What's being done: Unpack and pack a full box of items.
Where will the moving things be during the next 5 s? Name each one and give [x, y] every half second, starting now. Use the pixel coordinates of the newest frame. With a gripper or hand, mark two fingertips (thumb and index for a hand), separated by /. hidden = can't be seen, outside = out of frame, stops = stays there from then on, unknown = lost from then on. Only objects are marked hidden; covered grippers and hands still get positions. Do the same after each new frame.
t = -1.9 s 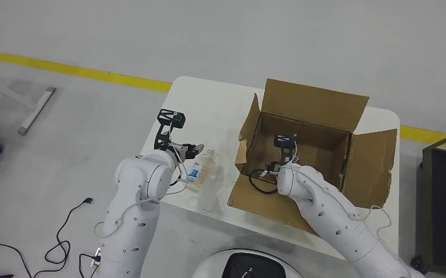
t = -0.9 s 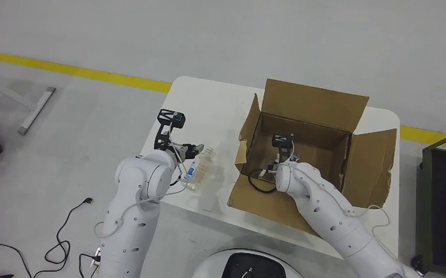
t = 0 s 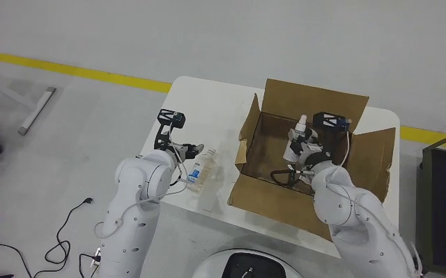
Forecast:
white spray bottle: [295, 140] [348, 136] [401, 132] [422, 143] [396, 176] [370, 209] [360, 224] stops
robot's right gripper: [291, 132]/[300, 134] [299, 129]/[308, 132] [381, 89]/[394, 91] [441, 145]/outside [386, 209]/[398, 211] [357, 215]/[368, 216] [349, 214]/[372, 217] [388, 180]/[424, 188] [378, 115]/[378, 115] [309, 155]/[309, 155] [301, 156]/[301, 156]

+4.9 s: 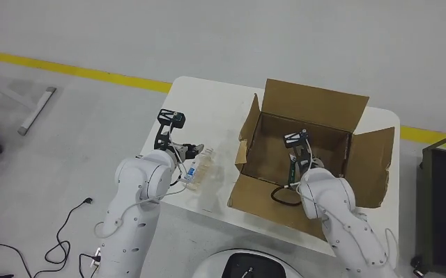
green-handled adjustable wrench: [293, 172] [293, 172] hidden hidden hidden hidden hidden [304, 145] [306, 146] [377, 123] hidden
robot's right gripper: [301, 156]/[301, 156] [303, 159]/[304, 159] [291, 164]/[304, 163] [288, 165]/[303, 164] [287, 167]/[303, 166] [291, 167]/[293, 167] [288, 160]/[289, 160] [297, 142]/[298, 142] [304, 140]/[305, 140] [357, 111]/[358, 111] outside

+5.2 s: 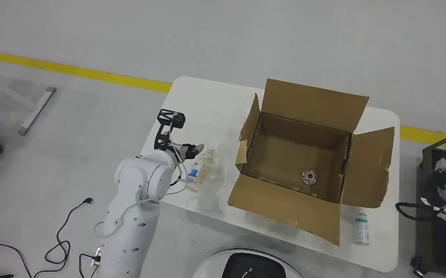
white spray bottle: [360, 224] [360, 224] [359, 224] [354, 224] [346, 223] [341, 222] hidden hidden hidden hidden hidden
green-handled adjustable wrench: hidden [389, 209] [377, 224] stops
robot's right gripper: [443, 161]/[445, 162] [390, 201]/[392, 201] [373, 218]/[374, 218] [363, 217]/[384, 216] [430, 147]/[430, 147] [326, 139]/[326, 139] [313, 152]/[313, 152] [308, 161]/[309, 160] [300, 171]/[314, 165] [302, 176]/[317, 169] [300, 177]/[316, 169]

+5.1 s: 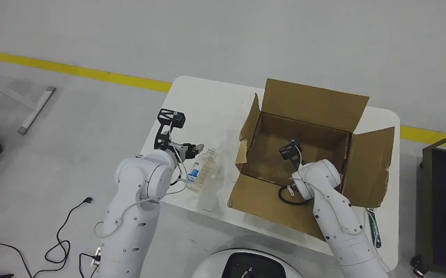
brown cardboard box: [298, 158] [298, 158] [298, 158] [298, 158] [299, 158] [300, 160] [300, 161] [300, 161] [300, 161] [300, 161] [300, 168]
robot's right gripper: [299, 177]/[315, 170] [299, 173]/[304, 171] [294, 169]/[300, 166] [282, 184]/[313, 169] [282, 184]/[302, 173] [285, 183]/[299, 176] [294, 172]/[294, 172] [287, 176]/[303, 168] [279, 183]/[314, 163] [278, 183]/[313, 164] [270, 192]/[303, 175]

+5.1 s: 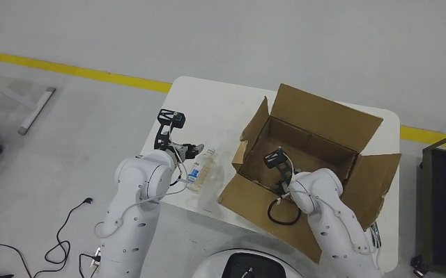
robot's right gripper: [271, 191]/[301, 176] [272, 195]/[297, 177] [272, 200]/[297, 180] [278, 195]/[293, 184] [282, 189]/[291, 183] [290, 179]/[293, 178] [280, 189]/[294, 181] [279, 191]/[292, 183] [280, 190]/[290, 185] [282, 183]/[289, 179] [303, 161]/[312, 157]

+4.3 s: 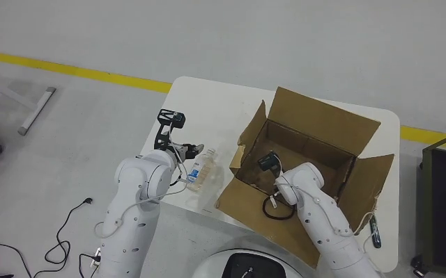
brown cardboard box: [298, 173] [298, 173] [298, 173] [298, 173] [298, 173] [298, 173] [298, 173] [298, 173] [298, 173] [292, 171] [272, 164]
round metal flange: hidden hidden [307, 159] [343, 124] [417, 140] [403, 193] hidden hidden hidden hidden hidden
robot's right gripper: [281, 189]/[288, 185] [292, 163]/[300, 160] [303, 161]/[312, 158] [336, 125]/[348, 123] [413, 139]/[427, 141] [402, 190]/[414, 193] [378, 184]/[389, 186] [368, 184]/[378, 185] [364, 175]/[385, 178] [351, 174]/[351, 174] [319, 150]/[320, 150]

